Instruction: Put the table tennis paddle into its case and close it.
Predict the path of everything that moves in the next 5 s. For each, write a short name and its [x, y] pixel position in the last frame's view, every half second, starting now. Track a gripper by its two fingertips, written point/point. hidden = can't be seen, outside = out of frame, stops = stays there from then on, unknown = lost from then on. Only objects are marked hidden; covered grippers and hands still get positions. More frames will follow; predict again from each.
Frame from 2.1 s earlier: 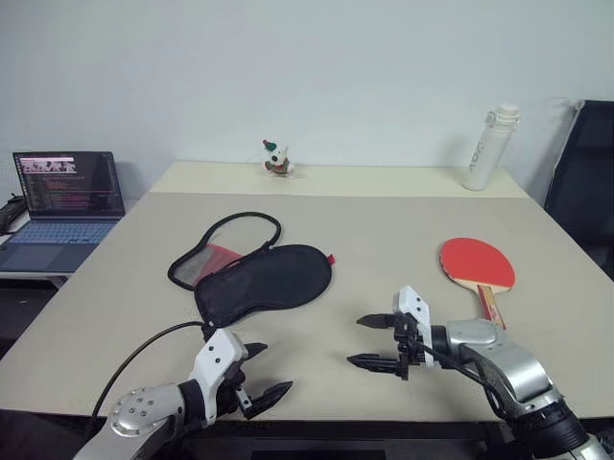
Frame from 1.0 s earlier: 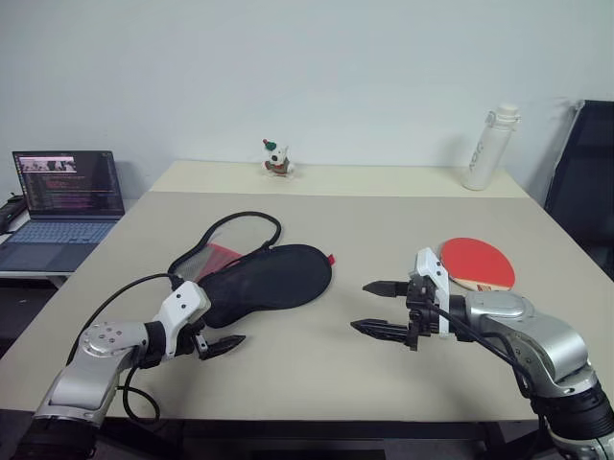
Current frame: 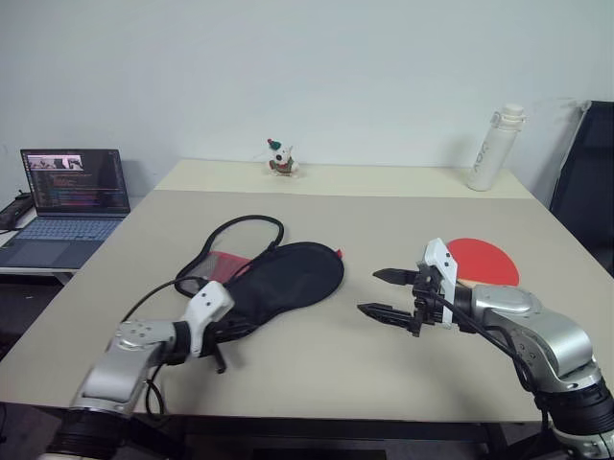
red and black paddle case: [260, 273] [288, 272] [313, 267] [317, 266] [317, 265] [327, 271] [341, 283] [346, 283] stops
green ring zipper pull: hidden hidden [287, 261] [287, 261] [287, 261] [291, 260] [297, 259] [301, 259] stops
left gripper: [256, 323]/[259, 327] [281, 307]/[285, 317] [291, 291]/[298, 308] [259, 287]/[274, 307] [238, 286]/[254, 305] [243, 300]/[256, 324] [254, 305]/[264, 332] [259, 309]/[268, 336] [259, 312]/[268, 340] [277, 307]/[284, 336] [293, 300]/[297, 331]
right gripper: [372, 274]/[357, 306] [388, 273]/[371, 299] [404, 273]/[382, 291] [367, 282]/[347, 294] [315, 287]/[300, 300] [334, 294]/[331, 299] [373, 303]/[370, 307] [391, 306]/[389, 310] [394, 301]/[390, 306] [458, 275]/[435, 288] [483, 281]/[458, 292]

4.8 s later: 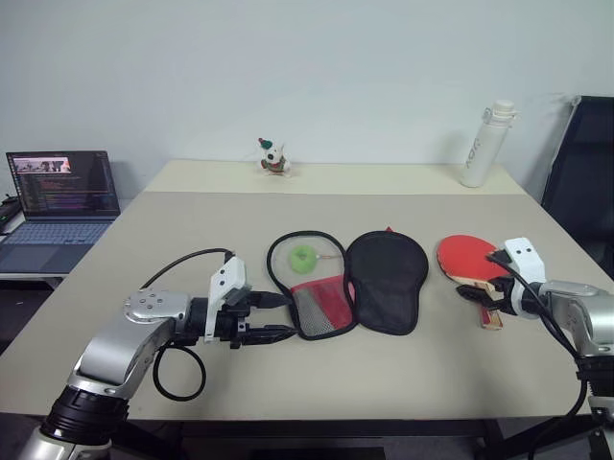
red table tennis paddle: [479, 273] [479, 273] [472, 261] [462, 233] [380, 242] [385, 260] [387, 266] stops
left gripper: [293, 300]/[297, 331] [293, 301]/[297, 332] [286, 305]/[293, 334] [279, 308]/[287, 335] [277, 303]/[285, 331] [274, 296]/[283, 324] [273, 297]/[281, 325] [272, 297]/[280, 325] [262, 299]/[272, 324] [258, 292]/[265, 304] [289, 277]/[294, 284]
right gripper: [484, 278]/[456, 288] [483, 287]/[461, 296] [480, 279]/[460, 286] [472, 254]/[453, 260] [393, 260]/[375, 265] [395, 277]/[377, 283] [395, 282]/[378, 288] [392, 284]/[370, 293] [397, 277]/[369, 290] [400, 260]/[377, 281] [417, 259]/[394, 280]

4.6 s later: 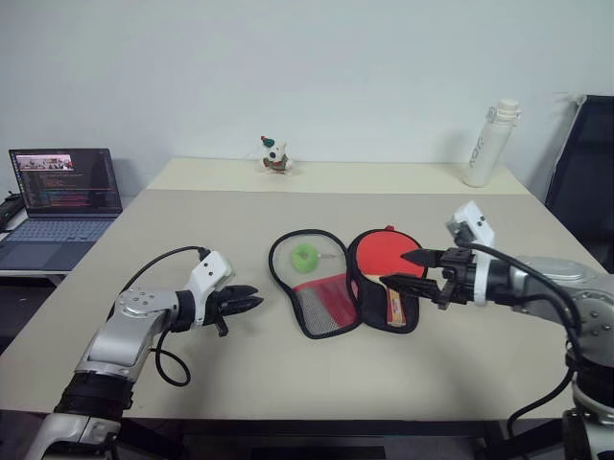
red and black paddle case: [348, 284] [361, 281] [374, 279] [385, 277] [385, 277] [378, 277] [370, 277] [355, 284] [351, 305] [347, 327] [347, 337]
red table tennis paddle: [387, 268] [387, 268] [387, 268] [387, 268] [387, 268] [380, 269] [371, 270] [356, 276] [352, 295] [347, 314] [346, 322]
green ring zipper pull: [303, 259] [303, 259] [303, 259] hidden hidden [301, 259] [293, 261] [288, 261] [287, 265] [285, 269] [285, 271]
left gripper: [258, 290]/[264, 299] [297, 274]/[301, 281] [336, 257]/[339, 263] [346, 251]/[348, 255] [317, 259]/[319, 263] [295, 269]/[297, 272] [282, 290]/[284, 293] [266, 327]/[268, 331] [269, 339]/[271, 343] [272, 352]/[274, 355] [274, 357]/[275, 361]
right gripper: [401, 256]/[379, 279] [421, 260]/[398, 280] [441, 263]/[417, 282] [448, 271]/[422, 284] [434, 277]/[407, 286] [412, 280]/[391, 287] [383, 285]/[379, 290] [363, 294]/[360, 298] [361, 315]/[359, 319] [359, 335]/[357, 340] [360, 345]/[358, 351]

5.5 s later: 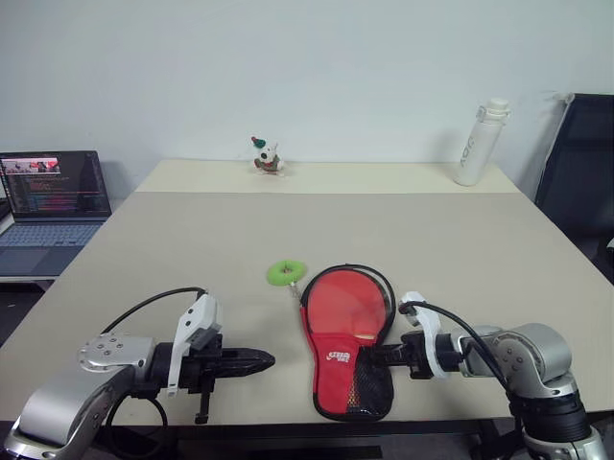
green ring zipper pull: [287, 272] [287, 272] [287, 272] [288, 272] [291, 271] [297, 264] [307, 250] [323, 233] [380, 239] [395, 254] [379, 275]
left gripper: [274, 357]/[275, 361] [271, 345]/[272, 349] [265, 328]/[269, 333] [263, 278]/[286, 299] [279, 267]/[298, 287] [292, 259]/[306, 276] [303, 249]/[312, 259] [320, 238]/[325, 243] [376, 241]/[379, 247] [394, 253]/[399, 259] [362, 236]/[377, 251]
right gripper: [366, 351]/[365, 356] [376, 311]/[363, 324] [363, 278]/[342, 299] [350, 290]/[328, 312] [346, 294]/[323, 317] [344, 296]/[320, 318] [341, 297]/[318, 320] [341, 299]/[318, 324] [340, 312]/[317, 337] [338, 312]/[315, 337] [332, 309]/[308, 333]

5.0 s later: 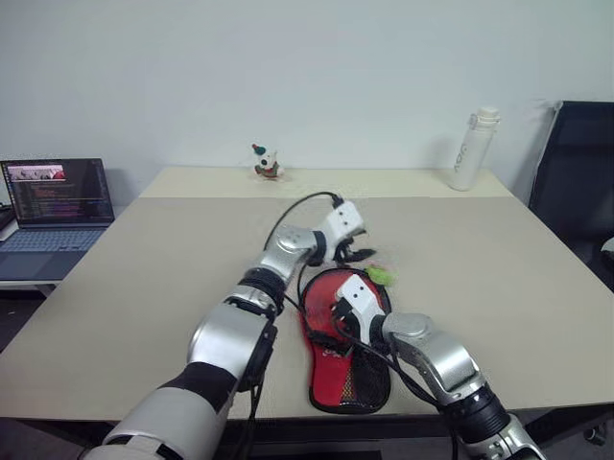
red and black paddle case: [347, 339] [350, 339] [352, 339] [356, 338] [356, 338] [360, 338] [370, 342] [380, 345] stops
red table tennis paddle: [346, 324] [350, 324] [352, 324] [356, 323] [356, 323] [360, 323] [370, 326] [380, 330] stops
green ring zipper pull: [379, 275] [383, 274] [385, 274] [389, 274] [389, 273] [396, 273] [430, 307] [448, 382] [440, 458] [433, 456] [418, 451]
left gripper: [362, 236]/[377, 251] [327, 251]/[337, 269] [342, 293]/[349, 313] [343, 288]/[352, 308] [343, 288]/[352, 309] [353, 291]/[360, 312] [362, 294]/[370, 314] [372, 296]/[380, 317] [373, 297]/[382, 317] [374, 297]/[383, 317] [338, 294]/[348, 314]
right gripper: [332, 309]/[308, 333] [354, 301]/[334, 328] [394, 261]/[370, 282] [381, 264]/[357, 282] [385, 267]/[375, 276] [392, 273]/[387, 277] [425, 307]/[420, 312] [442, 384]/[436, 389] [439, 458]/[435, 458] [436, 458]/[431, 458] [421, 380]/[416, 390]

